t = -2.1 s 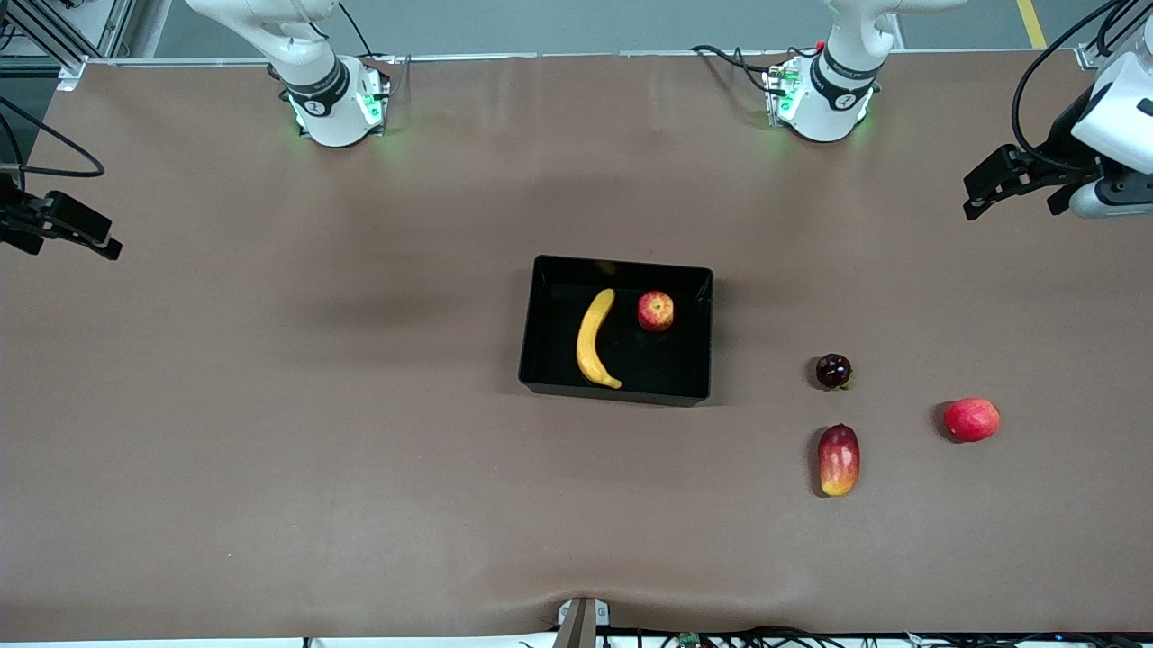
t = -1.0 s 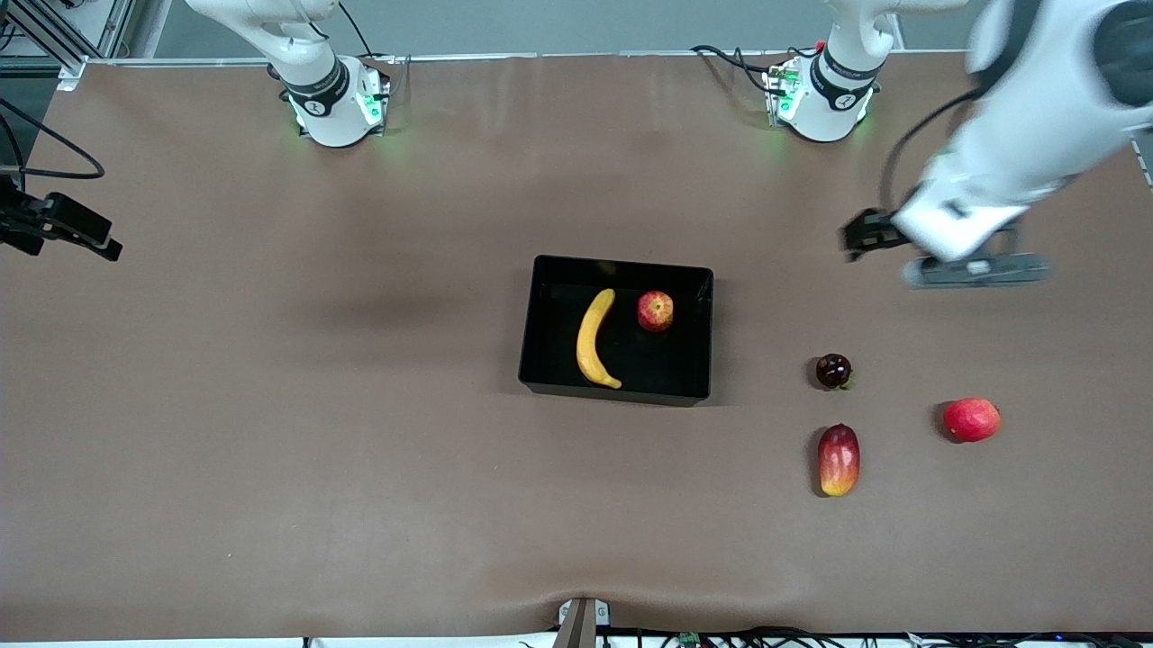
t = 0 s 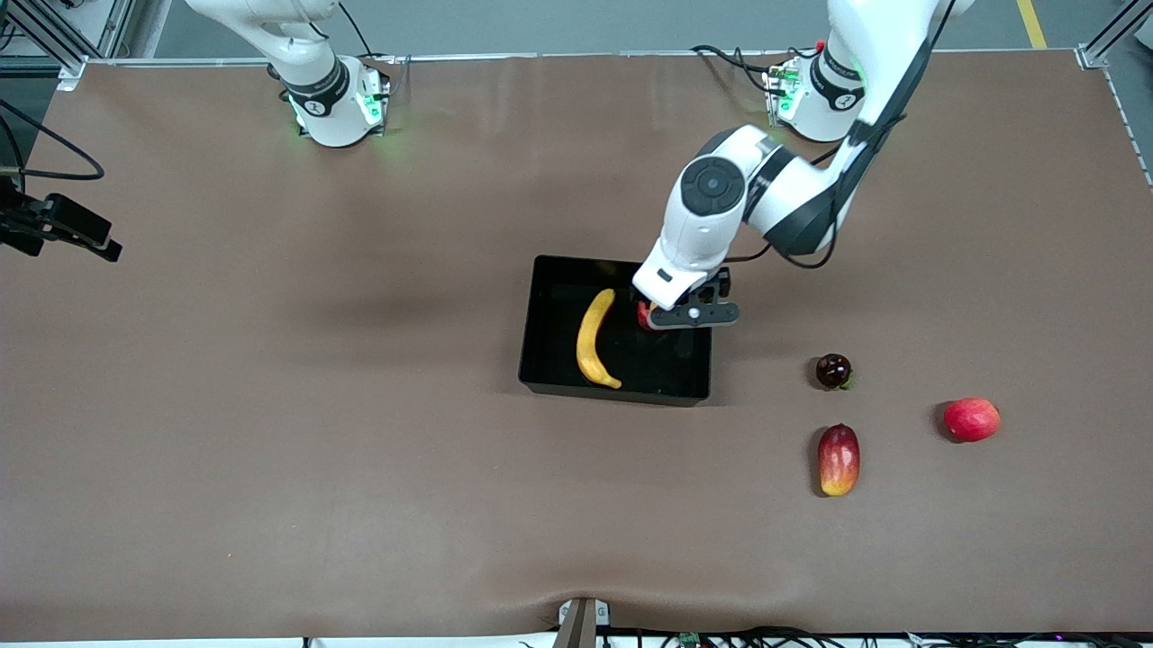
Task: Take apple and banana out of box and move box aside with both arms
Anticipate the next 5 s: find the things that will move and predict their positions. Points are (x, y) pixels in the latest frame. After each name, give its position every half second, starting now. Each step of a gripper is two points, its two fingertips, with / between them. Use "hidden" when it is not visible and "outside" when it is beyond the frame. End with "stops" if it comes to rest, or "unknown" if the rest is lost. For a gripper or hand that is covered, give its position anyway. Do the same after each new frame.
red-yellow apple: (656, 311) hidden hidden hidden (672, 320) (753, 357) (860, 381) (915, 394) stops
robot's left gripper: (646, 304)/(698, 301) (631, 307)/(679, 302) (628, 313)/(674, 308) (636, 315)/(668, 311) (655, 324)/(692, 317) (734, 356)/(775, 349) (872, 383)/(915, 380) (899, 396)/(938, 394) (896, 400)/(931, 398) stops

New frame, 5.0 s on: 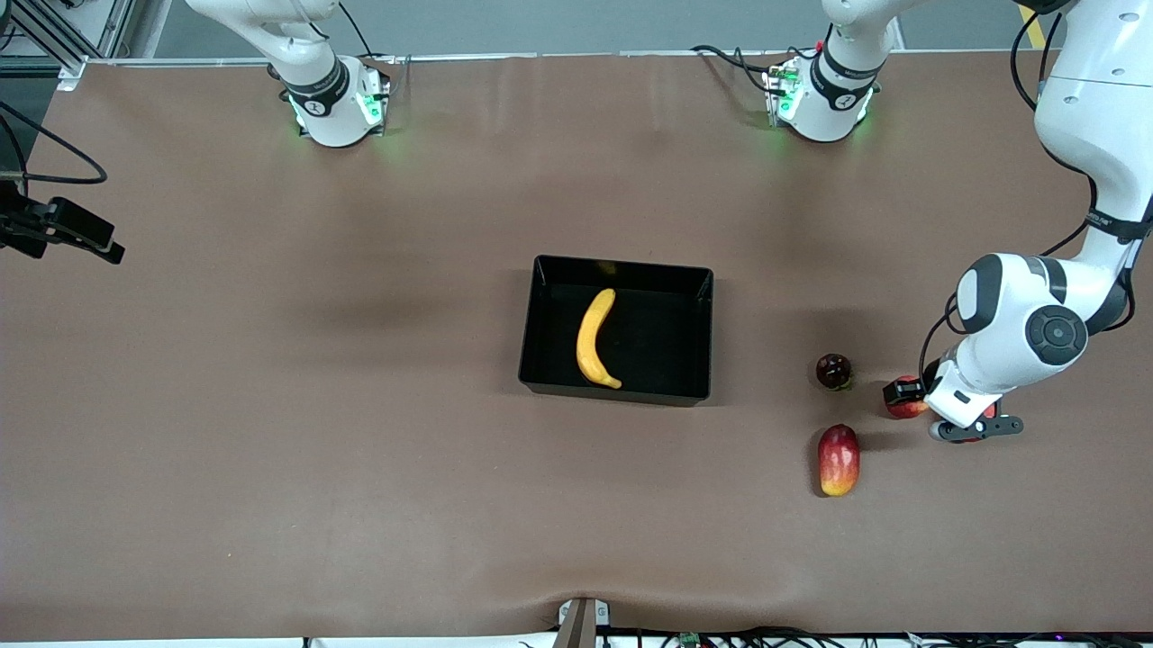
yellow banana: (593, 338) (593, 338) (593, 338) (593, 338) (593, 338) (593, 338) (593, 338) (593, 338) (595, 337) (599, 345) (640, 364)
robot's left gripper: (891, 401)/(928, 397) (875, 381)/(931, 380) (761, 336)/(818, 338) (652, 306)/(707, 310) (596, 306)/(648, 310) (574, 321)/(622, 324) (556, 325)/(602, 326) (570, 333)/(597, 333) (576, 336)/(594, 336) (580, 344)/(598, 344) (621, 365)/(641, 364)
robot's right gripper: (46, 252)/(118, 257) (48, 253)/(120, 258) (50, 254)/(122, 259) (51, 255)/(123, 260) (61, 264)/(131, 269) (79, 275)/(148, 279) (127, 300)/(189, 304) (161, 298)/(219, 299) (183, 298)/(237, 298) (232, 290)/(285, 294) (268, 289)/(322, 292)

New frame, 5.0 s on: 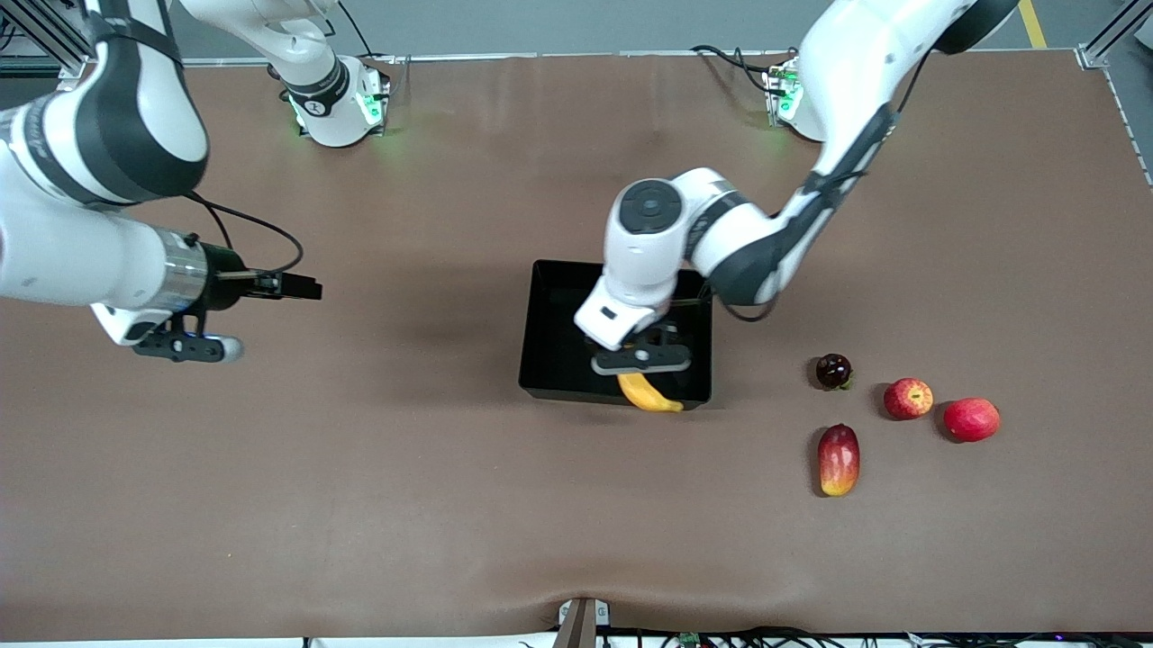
yellow banana: (632, 362) (745, 398) (882, 434) (921, 467) (918, 480) stops
black box: (618, 333) (618, 333) (618, 333) (618, 333) (620, 334) (605, 332) (556, 330) (438, 337) (314, 333) (253, 333) (254, 333)
robot's left gripper: (616, 363)/(636, 362) (724, 394)/(747, 392) (864, 433)/(886, 430) (907, 475)/(925, 468) (911, 489)/(927, 481) (900, 491)/(913, 481) (902, 491)/(921, 478) (911, 491)/(950, 465) (960, 437)/(1018, 416) (996, 346)/(1076, 339) (982, 277)/(1067, 272)
robot's right gripper: (265, 288)/(319, 292) (317, 306)/(370, 312) (434, 311)/(487, 317) (499, 326)/(548, 331) (527, 339)/(552, 341) (529, 342)/(531, 343) (457, 324)/(459, 325) (343, 328)/(346, 329) (207, 336)/(210, 337) (163, 343)/(165, 343) (176, 345)/(178, 345)

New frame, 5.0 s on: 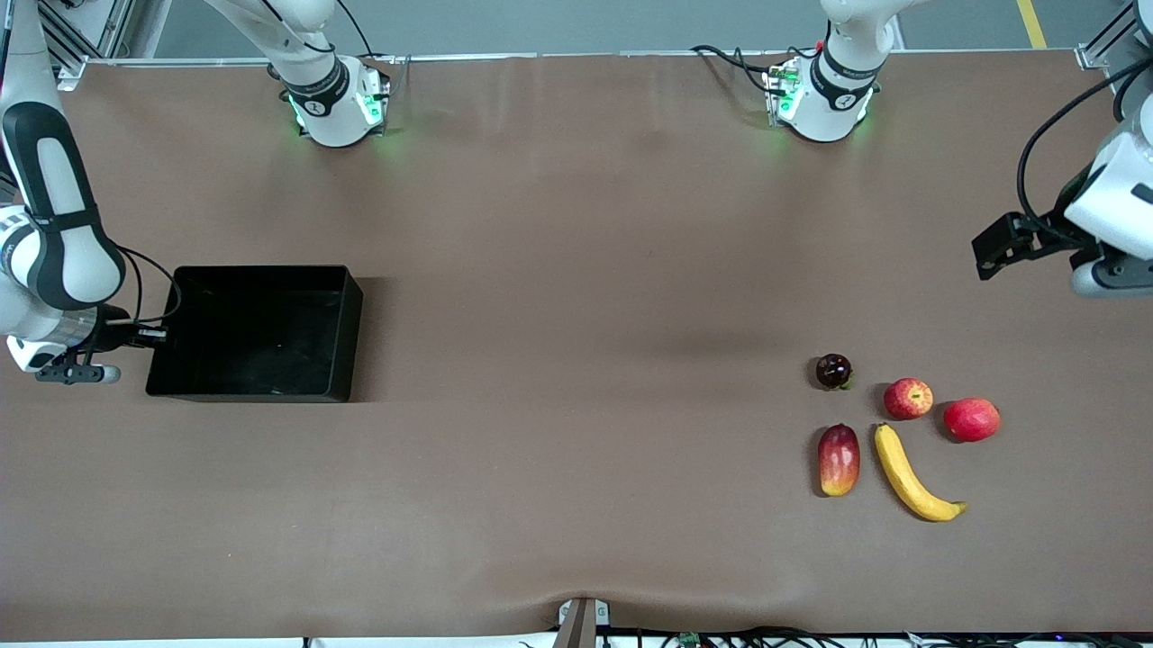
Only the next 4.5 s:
robot's left gripper: (983, 274)/(1068, 269) (976, 250)/(1063, 245) (956, 242)/(1040, 238) (954, 219)/(1035, 216) (955, 212)/(1036, 208) stops
robot's right gripper: (176, 345)/(178, 345) (166, 336)/(185, 335) (60, 352)/(104, 335) outside outside/(45, 356) (53, 299)/(125, 298) (56, 255)/(130, 262) (53, 231)/(121, 236) (26, 231)/(106, 233) (43, 229)/(124, 230)

